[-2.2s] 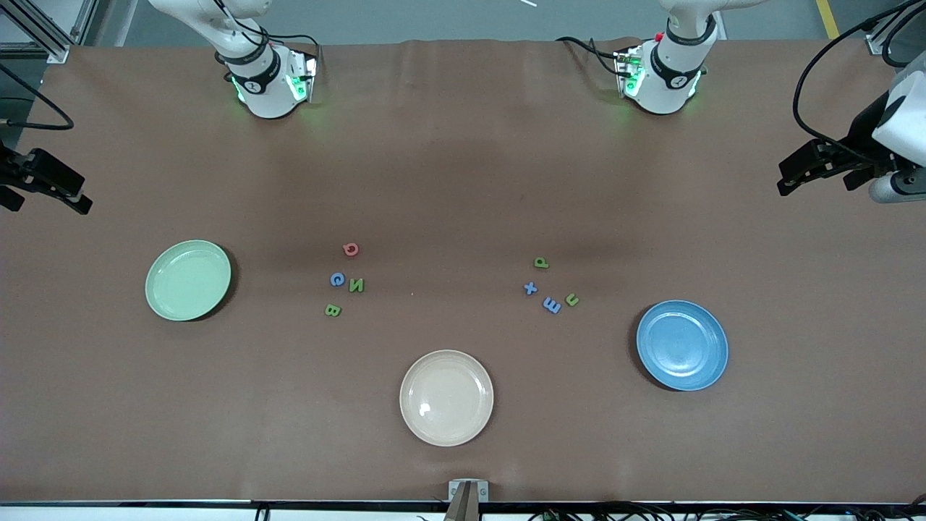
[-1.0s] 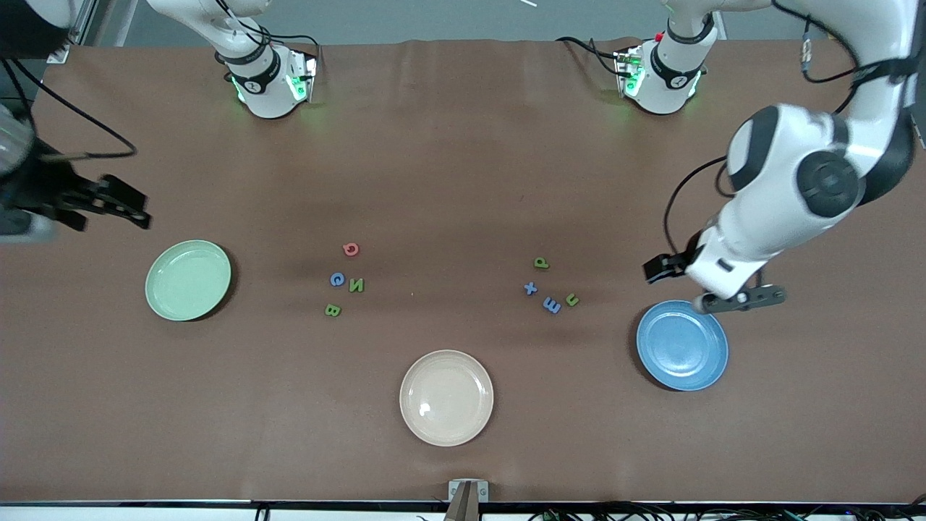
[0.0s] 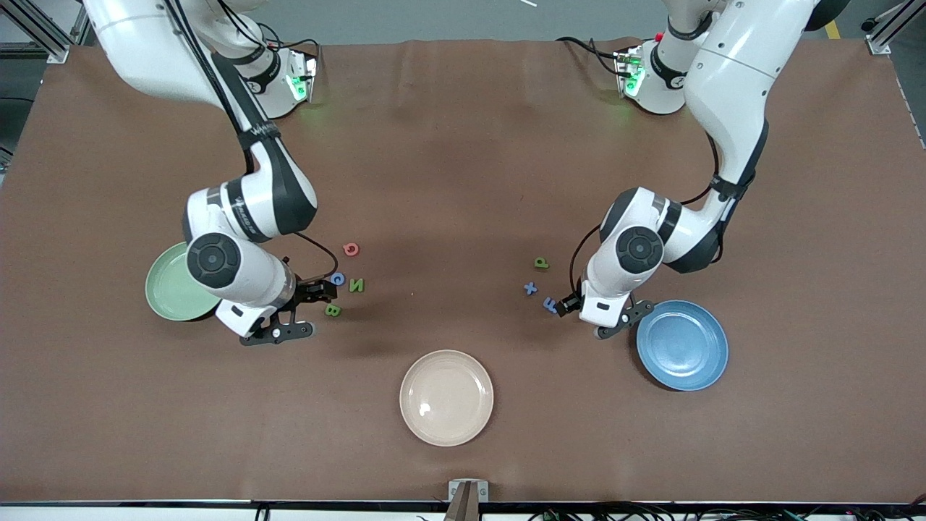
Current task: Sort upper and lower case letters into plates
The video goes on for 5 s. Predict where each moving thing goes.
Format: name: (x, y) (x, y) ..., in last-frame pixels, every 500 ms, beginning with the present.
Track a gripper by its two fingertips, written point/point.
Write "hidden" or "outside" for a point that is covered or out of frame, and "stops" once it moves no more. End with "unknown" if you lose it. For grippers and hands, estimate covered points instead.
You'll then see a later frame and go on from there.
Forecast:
green letter B: (333, 310) (333, 310) (333, 310) (333, 310) (333, 310) (273, 295) (212, 281) (154, 266) (166, 269) (179, 271) (187, 272)
robot's left gripper: (566, 309)/(594, 292) (567, 309)/(591, 293) (567, 307)/(589, 293) (567, 302)/(580, 294) (591, 310)/(600, 304) (670, 326)/(681, 321) (679, 328)/(700, 318) (613, 325)/(646, 305) (560, 323)/(587, 301) (546, 316)/(565, 297) (550, 312)/(557, 305)
robot's right gripper: (284, 305)/(327, 298) (297, 310)/(335, 312) (310, 305)/(344, 311) (320, 305)/(345, 309) (327, 308)/(342, 310) (321, 306)/(335, 309) (189, 281)/(204, 281) (147, 269)/(161, 267) (175, 271)/(188, 269) (179, 271)/(197, 268) (170, 255)/(211, 251)

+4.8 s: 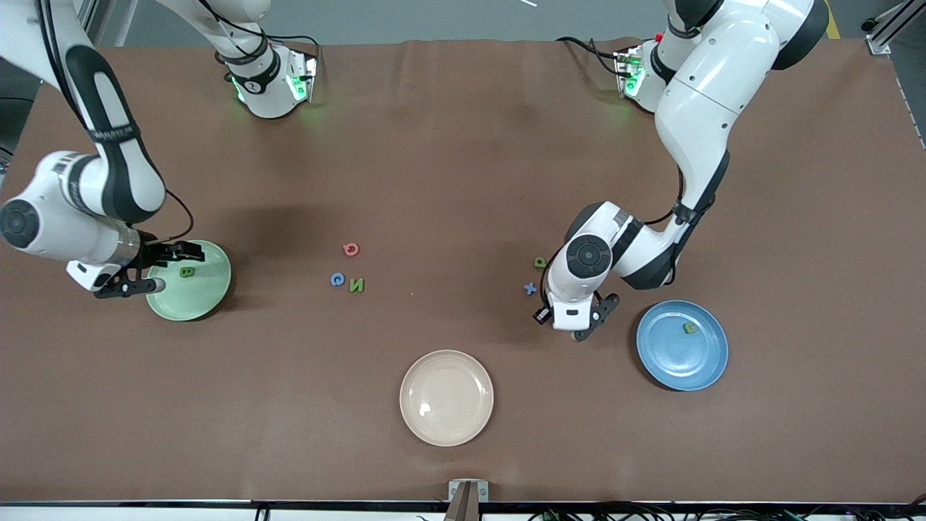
green letter N: (356, 285) (356, 285) (356, 285) (356, 285) (356, 285) (345, 283) (316, 278) (286, 272) (204, 272) hidden hidden
robot's left gripper: (547, 313)/(558, 301) (570, 324)/(577, 317) (649, 339)/(657, 332) (659, 333)/(673, 321) (613, 332)/(640, 305) (533, 305)/(558, 279) (522, 299)/(540, 280) (524, 294)/(533, 285) (563, 318)/(570, 311) (631, 336)/(639, 330) (671, 342)/(680, 335)
robot's right gripper: (168, 263)/(202, 258) (233, 257)/(275, 252) (315, 269)/(355, 265) (344, 279)/(380, 278) (347, 285)/(376, 285) (353, 286)/(372, 286) (357, 287)/(370, 287) (302, 276)/(317, 276) (199, 277)/(213, 275) (182, 285)/(195, 282) (193, 283)/(206, 280)

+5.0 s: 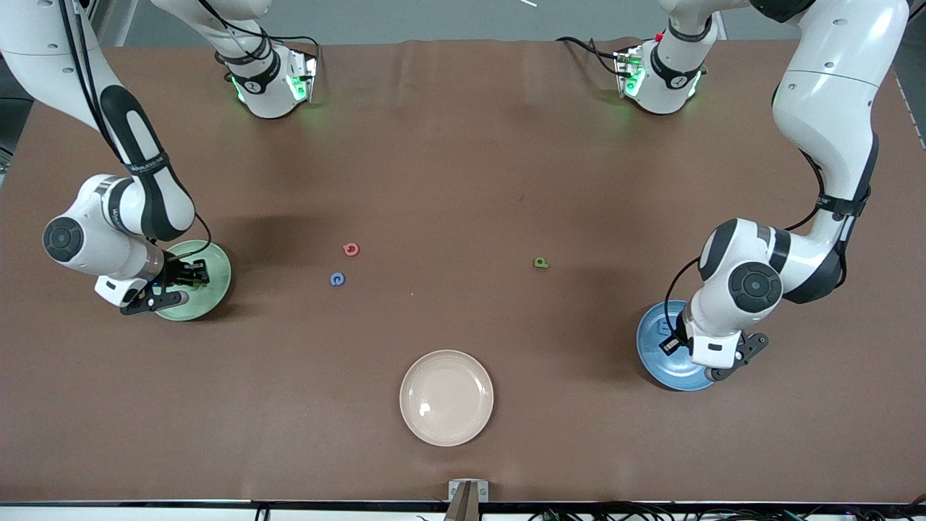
robot's left gripper: (671, 342)/(681, 334) (638, 339)/(668, 317) (563, 298)/(590, 280) (529, 273)/(547, 256) (532, 268)/(547, 253) (535, 265)/(543, 257) (551, 283)/(559, 274) (641, 320)/(650, 312) (696, 326)/(705, 318) (695, 335)/(724, 314) (704, 310)/(749, 291)
robot's right gripper: (193, 283)/(206, 280) (197, 285)/(210, 282) (185, 282)/(222, 271) (263, 280)/(301, 262) (305, 290)/(340, 274) (327, 283)/(355, 273) (326, 284)/(352, 275) (334, 284)/(348, 278) (329, 283)/(342, 278) (230, 276)/(245, 271) (186, 265)/(200, 260)

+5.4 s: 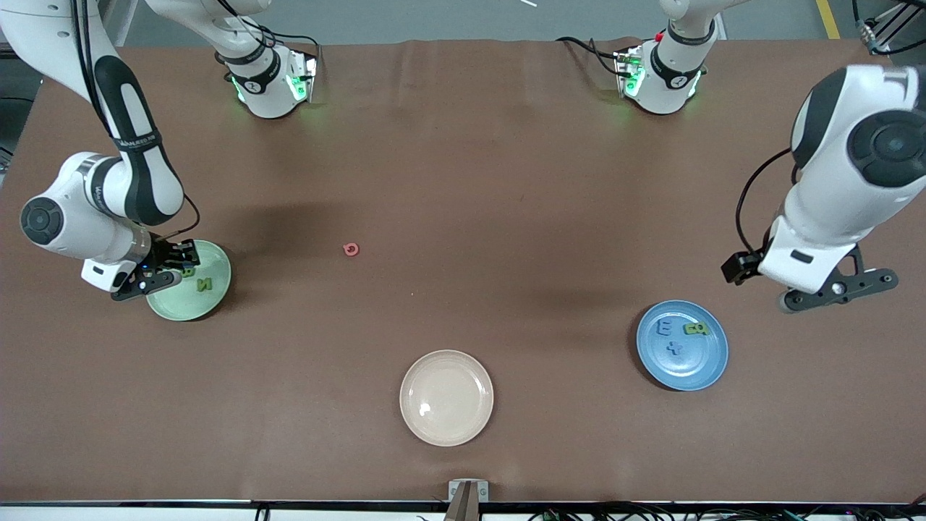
robot's left gripper: (738, 278)/(795, 263) (779, 228)/(844, 219) (813, 183)/(879, 178) (811, 181)/(877, 176) (799, 181)/(864, 177) (792, 181)/(856, 178) (791, 182)/(854, 179) (791, 179)/(853, 176) stops
robot's right gripper: (183, 266)/(197, 262) (194, 269)/(207, 264) (194, 268)/(209, 263) (179, 271)/(214, 258) (238, 256)/(276, 246) (300, 246)/(339, 242) (320, 248)/(356, 251) (328, 249)/(361, 253) (335, 249)/(362, 252) (339, 249)/(361, 251) (343, 249)/(359, 251)

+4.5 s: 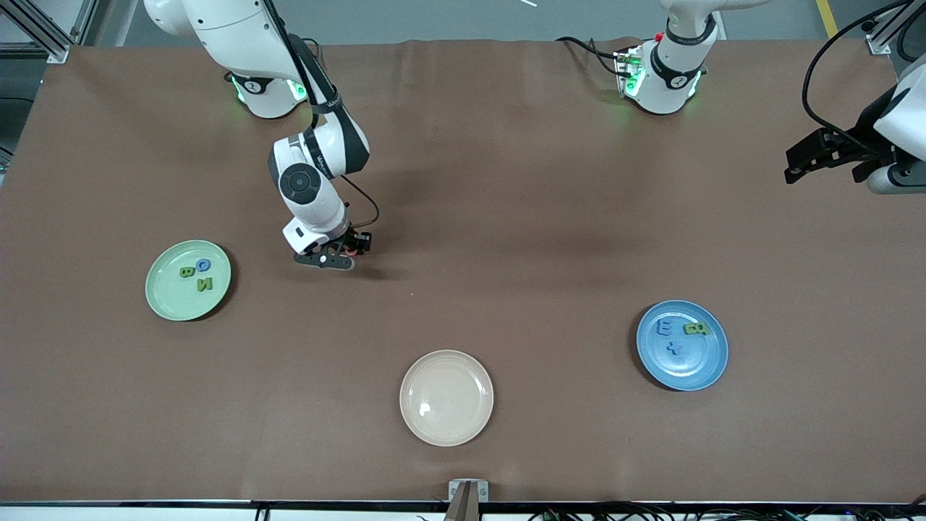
red letter Q: (350, 249) (350, 249) hidden hidden hidden hidden hidden (218, 274) stops
robot's right gripper: (339, 248)/(362, 251) (343, 249)/(359, 251) (345, 242)/(361, 243) (276, 238)/(294, 238) (181, 265)/(199, 261) (195, 274)/(211, 270) (207, 275)/(222, 271) (202, 276)/(230, 269) (216, 265)/(253, 257) (159, 224)/(207, 213) (111, 194)/(168, 184)

